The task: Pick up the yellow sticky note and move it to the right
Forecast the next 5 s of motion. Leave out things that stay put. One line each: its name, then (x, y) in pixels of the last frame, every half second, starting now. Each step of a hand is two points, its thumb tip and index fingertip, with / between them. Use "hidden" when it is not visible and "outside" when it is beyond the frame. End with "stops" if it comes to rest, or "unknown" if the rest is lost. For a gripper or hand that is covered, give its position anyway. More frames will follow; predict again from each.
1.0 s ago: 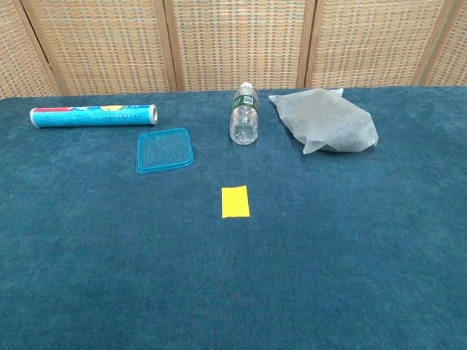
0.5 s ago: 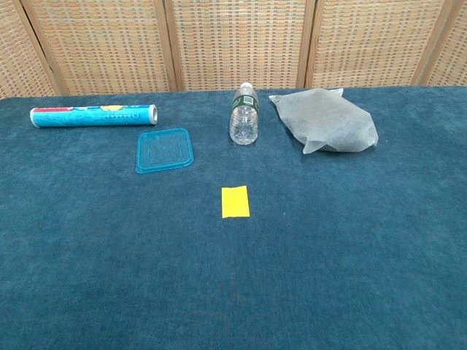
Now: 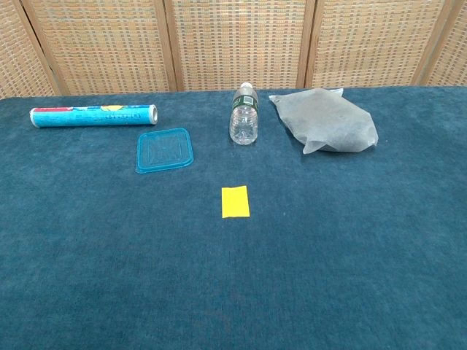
five-fingered robot hand: outside outside (394, 182)/(327, 88) (309, 203)/(252, 113) (257, 206)/(220, 130) (238, 210)/(212, 141) (237, 217)/(213, 152) (240, 213)/(219, 156) (239, 191)/(218, 149) (246, 199)/(226, 159) (246, 214)/(231, 182)

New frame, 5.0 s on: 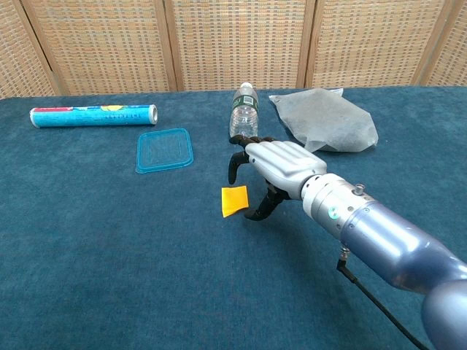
yellow sticky note: (234, 201) (234, 201) (234, 200) (234, 199) (234, 198) (234, 197) (232, 194) (224, 183) (222, 158) (254, 125) (340, 104)
five-fingered robot hand: (246, 214)/(231, 182) (243, 217)/(230, 189) (235, 211)/(230, 195) (234, 208)/(232, 200) (235, 208)/(235, 202) (233, 205)/(233, 200) (229, 197)/(228, 192) (220, 184)/(218, 179) (219, 159)/(217, 154) (252, 123)/(252, 117) (346, 100)/(349, 93)

